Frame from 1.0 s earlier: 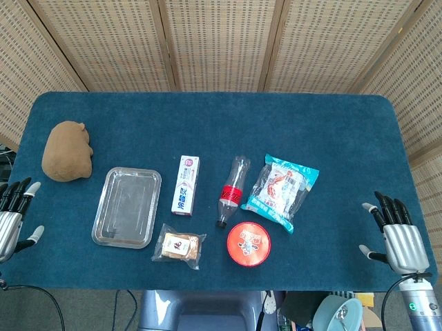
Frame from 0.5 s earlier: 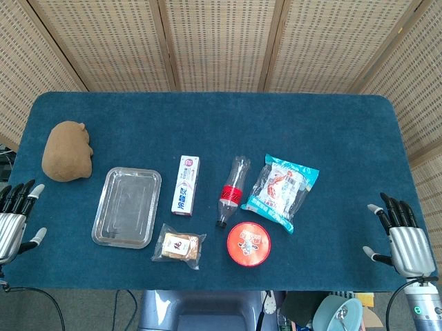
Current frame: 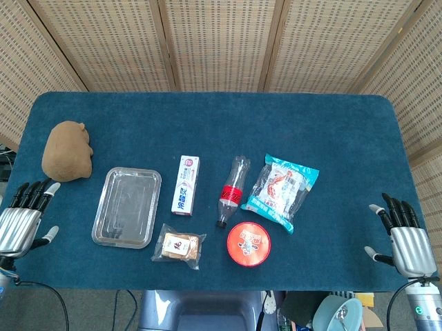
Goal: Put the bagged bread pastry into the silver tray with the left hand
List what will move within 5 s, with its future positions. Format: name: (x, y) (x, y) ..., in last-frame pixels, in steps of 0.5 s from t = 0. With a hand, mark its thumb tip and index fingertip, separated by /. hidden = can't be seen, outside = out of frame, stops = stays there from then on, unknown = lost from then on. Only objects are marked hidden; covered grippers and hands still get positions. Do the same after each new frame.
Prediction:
bagged bread pastry: (179, 247) (179, 247) (179, 247) (179, 247) (179, 247) (179, 247) (178, 247) (170, 242) (138, 230) (106, 214) (105, 215)
left robot hand: (57, 228)/(59, 184) (98, 243)/(110, 202) (128, 259)/(146, 219) (146, 265)/(166, 224) (153, 267)/(174, 226) (161, 264)/(180, 227) (165, 254)/(177, 233) (157, 249)/(171, 227) (122, 241)/(137, 214) (90, 227)/(104, 201) (85, 220)/(95, 187)
right robot hand: (366, 248)/(370, 206) (365, 246)/(369, 204) (365, 244)/(370, 202) (368, 245)/(373, 203) (369, 245)/(375, 203) (371, 248)/(376, 206) (370, 250)/(375, 208) (374, 252)/(379, 210) (371, 252)/(377, 210) (365, 250)/(371, 209) (363, 248)/(369, 206)

